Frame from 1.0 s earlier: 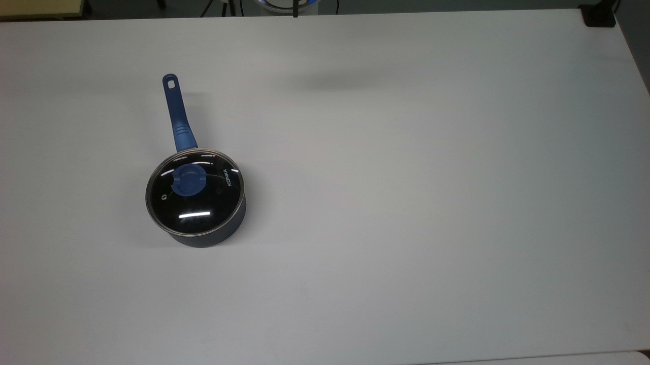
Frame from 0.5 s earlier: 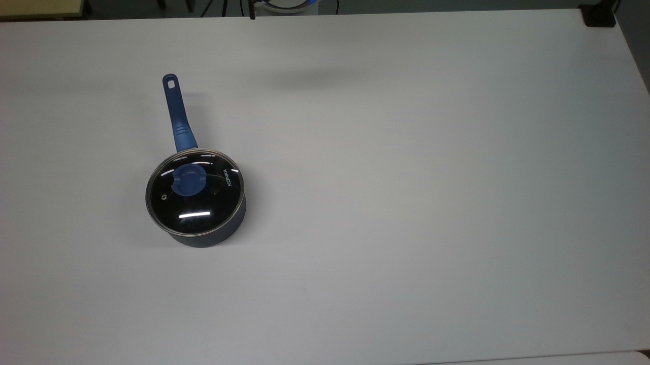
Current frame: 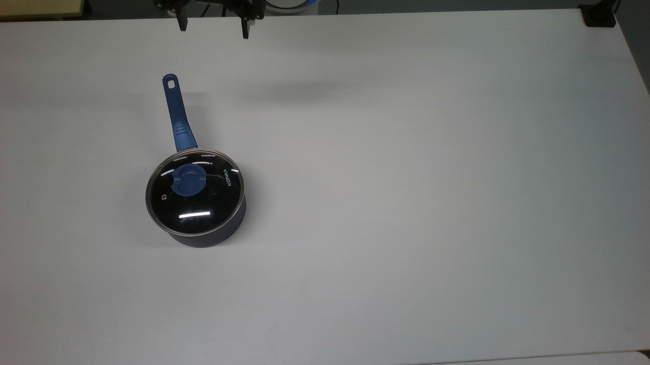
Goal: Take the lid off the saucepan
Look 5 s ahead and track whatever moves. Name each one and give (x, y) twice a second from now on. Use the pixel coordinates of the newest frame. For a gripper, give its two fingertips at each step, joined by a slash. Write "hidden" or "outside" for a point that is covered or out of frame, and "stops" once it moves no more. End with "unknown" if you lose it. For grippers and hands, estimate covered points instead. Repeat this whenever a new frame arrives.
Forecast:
glass lid with blue knob: (194, 191) (194, 191) (194, 191) (194, 191) (194, 191) (193, 191) (192, 192) (189, 194) (206, 180) (264, 167) (310, 156)
gripper: (188, 27)/(244, 34) (181, 76)/(239, 83) (165, 132)/(219, 140) (157, 170)/(207, 178) (160, 183)/(209, 190) (164, 186)/(206, 192) (172, 189)/(204, 192) (168, 189)/(201, 192) (184, 173)/(218, 176) (247, 162)/(281, 161) (302, 150)/(333, 147)

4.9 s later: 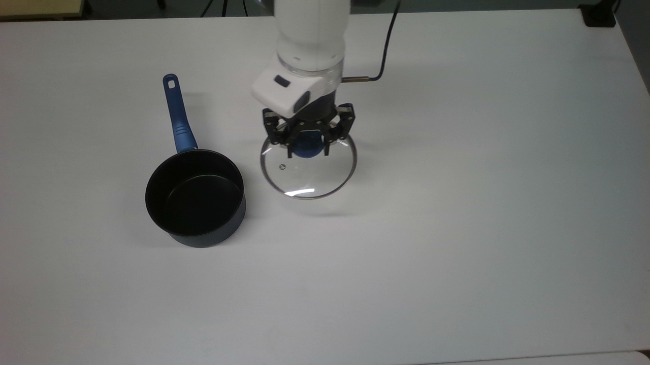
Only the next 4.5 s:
glass lid with blue knob: (309, 158) (316, 147) (319, 139) (316, 124) (321, 103) (326, 110) stops
gripper: (293, 153)/(325, 151) (309, 142)/(339, 139) (306, 136)/(336, 133) (299, 116)/(329, 114) (311, 100)/(338, 96) (317, 107)/(343, 102) (317, 110)/(344, 105) (311, 106)/(352, 101) (267, 42)/(319, 42) (225, 16)/(280, 17)

